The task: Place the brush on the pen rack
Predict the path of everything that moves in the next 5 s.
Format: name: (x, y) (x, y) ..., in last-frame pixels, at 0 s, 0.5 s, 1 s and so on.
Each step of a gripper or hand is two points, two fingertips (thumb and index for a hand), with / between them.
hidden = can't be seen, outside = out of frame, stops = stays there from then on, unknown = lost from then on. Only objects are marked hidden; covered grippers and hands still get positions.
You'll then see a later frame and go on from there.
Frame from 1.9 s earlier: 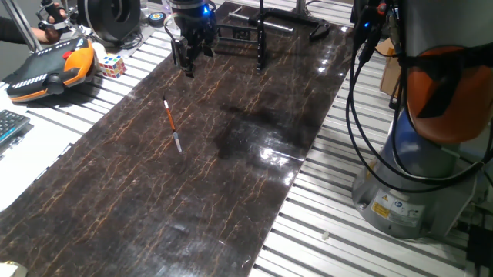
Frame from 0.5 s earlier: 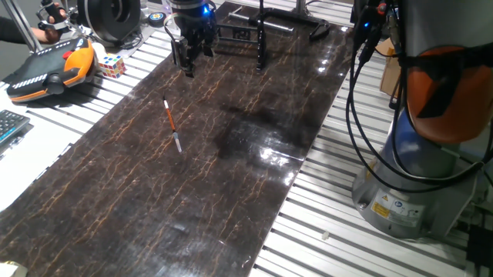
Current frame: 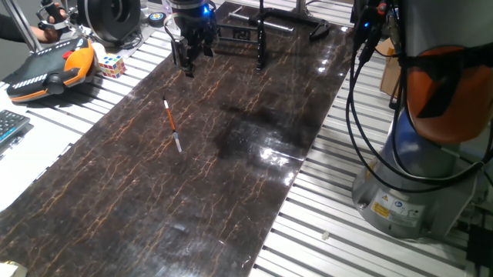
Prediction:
human hand: (56, 27)/(63, 12) (56, 27)/(63, 12) (57, 27)/(64, 13) (57, 28)/(64, 13) (56, 25)/(63, 10) (49, 13)/(53, 4) outside outside outside outside outside
gripper: (190, 74)/(209, 55) (190, 74)/(209, 55) (195, 74)/(207, 59) (200, 70)/(204, 65) (202, 68)/(202, 68) (202, 68)/(202, 68) (202, 68)/(202, 68) (202, 68)/(202, 68) (198, 70)/(198, 70) (179, 80)/(179, 80) (169, 91)/(169, 91)

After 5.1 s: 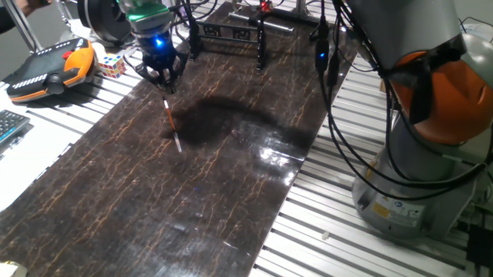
gripper: (169, 91)/(169, 91) (170, 91)/(170, 91) (166, 94)/(168, 93) (158, 103)/(169, 99) (157, 109)/(167, 105) (157, 117)/(167, 113) (159, 119)/(170, 115) (163, 121)/(172, 118) (165, 121)/(171, 120) (167, 121)/(169, 121) (165, 111)/(167, 110)

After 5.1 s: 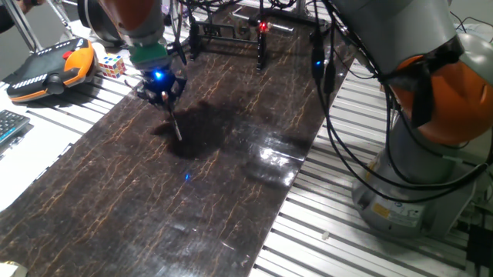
orange and white brush: (171, 113) (177, 95) (179, 89) (178, 91) (176, 93) (175, 88) (178, 71) (187, 42) (191, 43) (190, 42) (197, 25)
human hand: (39, 2)/(42, 0) outside outside outside (32, 9)/(35, 3) (31, 6)/(35, 1) (31, 5)/(35, 1) outside outside (29, 7)/(32, 1) outside
gripper: (166, 107)/(167, 107) (170, 86)/(172, 85) (173, 80)/(175, 79) (173, 80)/(175, 80) (173, 80)/(175, 80) (173, 79)/(175, 79) (176, 59)/(178, 59) (187, 33)/(189, 33) (190, 29)/(192, 29) (190, 28)/(192, 28) (198, 9)/(199, 9)

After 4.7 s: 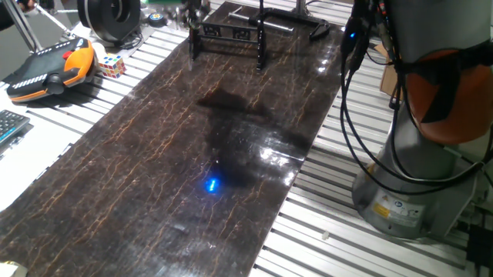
orange and white brush: (190, 39) (201, 15) (207, 17) (211, 16) (214, 17) (216, 16) (217, 14) (218, 12) (216, 15) (210, 14) (208, 11)
gripper: (192, 22)/(194, 22) (201, 3)/(203, 3) (207, 5)/(209, 5) (211, 4)/(212, 4) (212, 4)/(214, 4) (215, 4)/(217, 4) (217, 4)/(218, 4) (217, 1)/(219, 1) (214, 6)/(216, 6) (212, 7)/(218, 6) (205, 16)/(205, 16)

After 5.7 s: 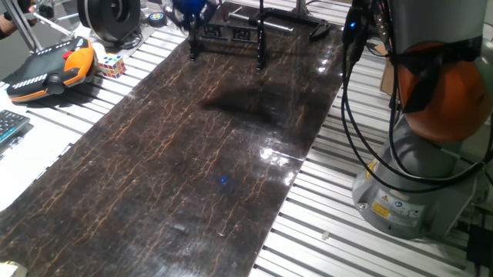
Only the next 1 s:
gripper: (194, 37)/(194, 37) (196, 50)/(196, 50) (199, 52)/(199, 52)

